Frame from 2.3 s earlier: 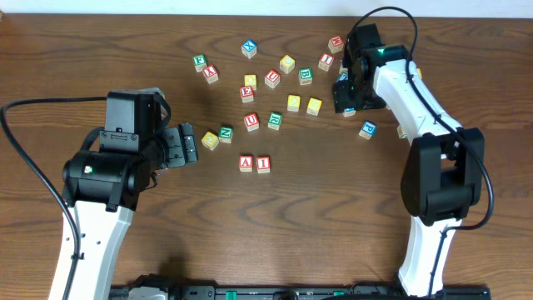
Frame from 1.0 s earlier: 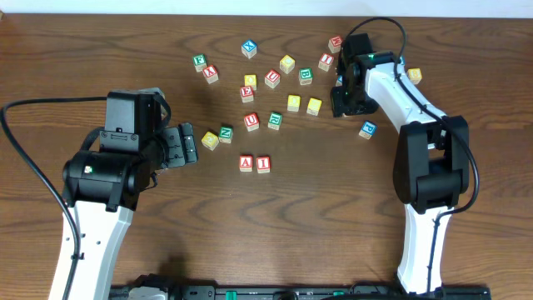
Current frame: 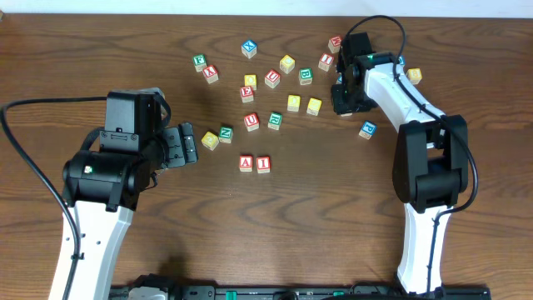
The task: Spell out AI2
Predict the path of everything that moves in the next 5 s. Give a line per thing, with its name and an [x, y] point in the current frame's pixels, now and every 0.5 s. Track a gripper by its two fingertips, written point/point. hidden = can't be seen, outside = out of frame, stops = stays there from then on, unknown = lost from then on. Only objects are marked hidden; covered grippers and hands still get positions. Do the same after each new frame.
robot's right gripper: [341, 108]/[353, 107] [344, 109]/[351, 108] [345, 111]/[352, 110] [339, 102]/[347, 101] [297, 122]/[305, 120] [313, 152]/[320, 151] [297, 160]/[305, 159] [292, 155]/[300, 154] [289, 155]/[296, 154] [280, 157]/[287, 156] [281, 158]/[288, 157]

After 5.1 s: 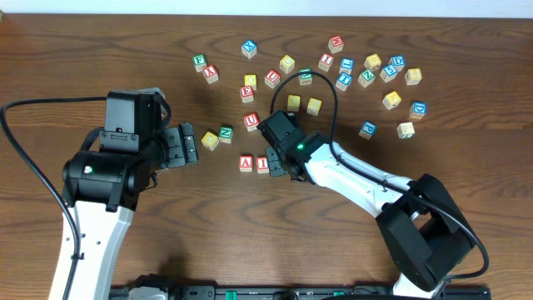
robot's right gripper: [281, 158]/[288, 157] [277, 161]/[284, 159] [277, 161]/[284, 160] [276, 161]/[283, 159] [274, 162]/[287, 160] [274, 161]/[286, 159] [274, 160]/[285, 158] [275, 159]/[286, 157] [278, 155]/[288, 153] [299, 149]/[299, 149] [299, 151]/[299, 151]

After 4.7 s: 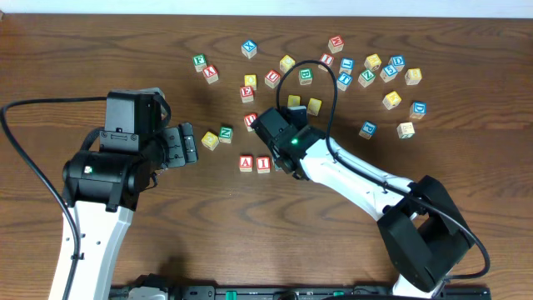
robot's left gripper: [147, 142]/[189, 137] [147, 142]/[189, 137] [147, 142]/[189, 137] [147, 142]/[189, 137] [147, 142]/[189, 137] [147, 142]/[189, 137] [147, 142]/[189, 137] [147, 142]/[189, 137] [152, 140]/[186, 136] [190, 166]/[192, 166] [222, 170]/[223, 170]
robot's right gripper: [300, 149]/[300, 149] [297, 152]/[297, 152] [293, 156]/[293, 156] [289, 153]/[289, 153] [288, 155]/[288, 155] [285, 157]/[285, 157] [289, 157]/[289, 157] [312, 149]/[312, 149] [329, 139]/[329, 139] stops

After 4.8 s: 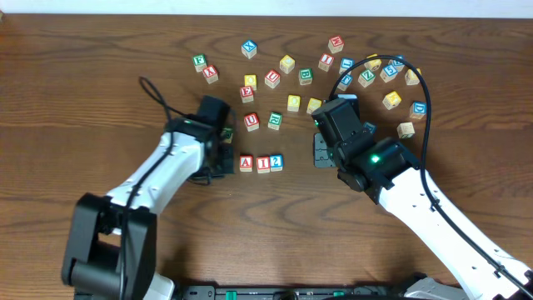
robot's left gripper: [216, 171]/[217, 171] [224, 161]/[226, 161] [227, 158]/[228, 157] [229, 157]/[231, 157] [235, 158]/[237, 158] [238, 161]/[239, 161] [239, 162]/[241, 162] [242, 161]/[243, 161] [242, 161]/[244, 161] [244, 161]/[245, 161] [248, 159]/[250, 159]

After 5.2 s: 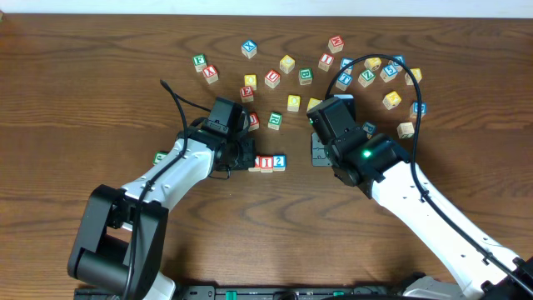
robot's left gripper: [248, 159]/[250, 159] [248, 158]/[249, 158] [228, 151]/[229, 151] [208, 167]/[210, 167] [197, 167]/[220, 166] [177, 163]/[202, 159] [174, 165]/[211, 161] stops
robot's right gripper: [330, 139]/[330, 139] [330, 139]/[330, 139] [314, 144]/[314, 144] [307, 148]/[307, 148] [290, 147]/[290, 147] [283, 152]/[283, 152] [263, 172]/[263, 172] [263, 175]/[263, 175] stops

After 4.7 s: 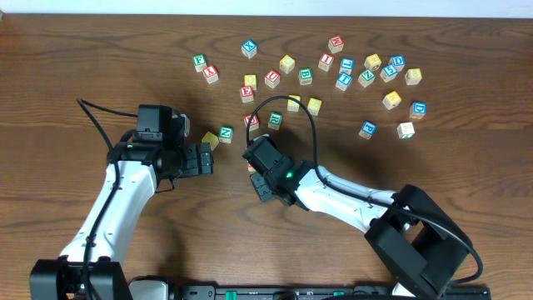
robot's right gripper: [267, 175]/[267, 175] [268, 174]/[268, 174] [268, 174]/[268, 174] [269, 173]/[269, 173] [269, 175]/[269, 175] [267, 175]/[267, 175] [277, 134]/[277, 134] [289, 137]/[289, 137] [296, 145]/[296, 145] [295, 153]/[295, 153] [293, 158]/[293, 158]

